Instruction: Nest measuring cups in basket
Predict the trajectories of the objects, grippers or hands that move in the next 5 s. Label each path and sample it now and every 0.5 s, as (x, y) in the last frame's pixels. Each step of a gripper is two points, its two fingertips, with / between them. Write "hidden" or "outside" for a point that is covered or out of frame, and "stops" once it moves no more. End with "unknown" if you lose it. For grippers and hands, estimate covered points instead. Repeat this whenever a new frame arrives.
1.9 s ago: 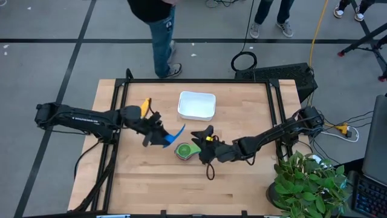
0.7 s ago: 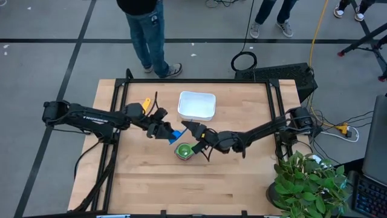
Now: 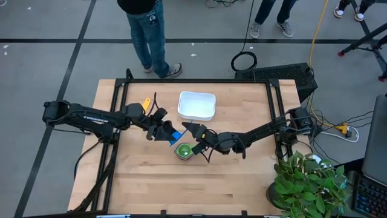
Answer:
blue measuring cup: (177, 136) (181, 140) (182, 149) (186, 143) (187, 149) stops
yellow measuring cup: (143, 110) (143, 110) (143, 110) (143, 110) (143, 110) (143, 110) hidden hidden hidden (144, 111) (154, 116)
robot's left gripper: (181, 136)/(175, 140) (178, 127)/(173, 133) (172, 119)/(172, 125) (171, 117)/(172, 123) (171, 117)/(172, 123) (170, 118)/(171, 124) (163, 119)/(166, 125) (140, 111)/(147, 119) (136, 109)/(145, 116) (138, 114)/(143, 118) (153, 120)/(156, 123)
robot's right gripper: (183, 123)/(183, 122) (187, 129)/(187, 126) (187, 146)/(187, 141) (196, 146)/(196, 141) (197, 153)/(197, 147) (196, 153)/(196, 147) (199, 155)/(198, 143) (194, 150)/(194, 138) (194, 150)/(194, 138) (194, 150)/(194, 138) (194, 146)/(193, 134)

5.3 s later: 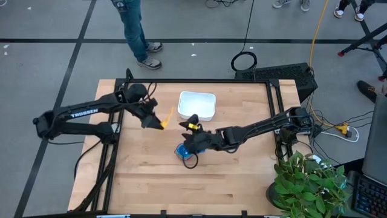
yellow measuring cup: (166, 121) (171, 125) (174, 128) (177, 130) (178, 131) (181, 133) (186, 137) (184, 145) (186, 147) (187, 149) (188, 150)
robot's left gripper: (162, 126)/(162, 129) (169, 129)/(167, 130) (173, 133)/(171, 134) (176, 135)/(174, 136) (178, 131)/(173, 135) (175, 112)/(171, 118) (167, 100)/(168, 106) (164, 103)/(165, 107) stops
robot's right gripper: (184, 135)/(182, 124) (184, 120)/(182, 118) (183, 116)/(183, 113) (182, 117)/(182, 115) (182, 119)/(182, 118) (185, 127)/(187, 123) (193, 143)/(193, 138) (195, 149)/(195, 144) (197, 151)/(197, 146) stops

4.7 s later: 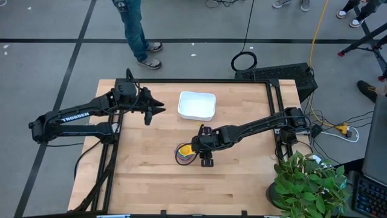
blue measuring cup: (188, 151) (188, 151) (187, 151) (186, 152) (187, 152) (186, 153) (186, 153) (186, 152) (184, 144) (186, 123) (193, 111)
yellow measuring cup: (188, 150) (188, 150) (187, 150) (186, 151) (187, 151) (187, 152) (187, 153) (187, 152) (185, 143) (188, 122) (195, 110)
nested green, gray and red measuring cups: (187, 151) (187, 151) (187, 152) (186, 152) (186, 152) (186, 153) (186, 154) (186, 153) (183, 144) (186, 124) (192, 113)
robot's right gripper: (199, 153)/(199, 146) (194, 153)/(194, 144) (193, 158)/(192, 143) (194, 160)/(194, 145) (197, 156)/(197, 147) (198, 154)/(197, 149) (198, 154)/(198, 149) (198, 153)/(197, 148) (194, 148)/(194, 143) (196, 126)/(196, 121) (204, 105)/(205, 101)

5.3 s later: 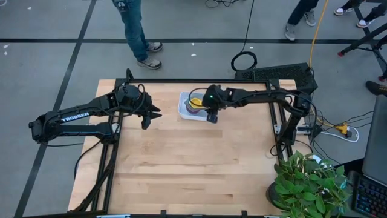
robot's left gripper: (161, 111)/(162, 115) (161, 109)/(162, 114) (160, 108)/(161, 112) (140, 96)/(140, 100) (128, 105)/(128, 105) (132, 107)/(132, 108) (142, 107)/(142, 107) (145, 106)/(145, 106) stops
robot's right gripper: (205, 109)/(205, 105) (205, 112)/(206, 105) (206, 109)/(208, 99) (228, 91)/(231, 83) (244, 96)/(245, 94) (254, 97)/(254, 97) (253, 102)/(253, 102) (248, 109)/(248, 109) stops

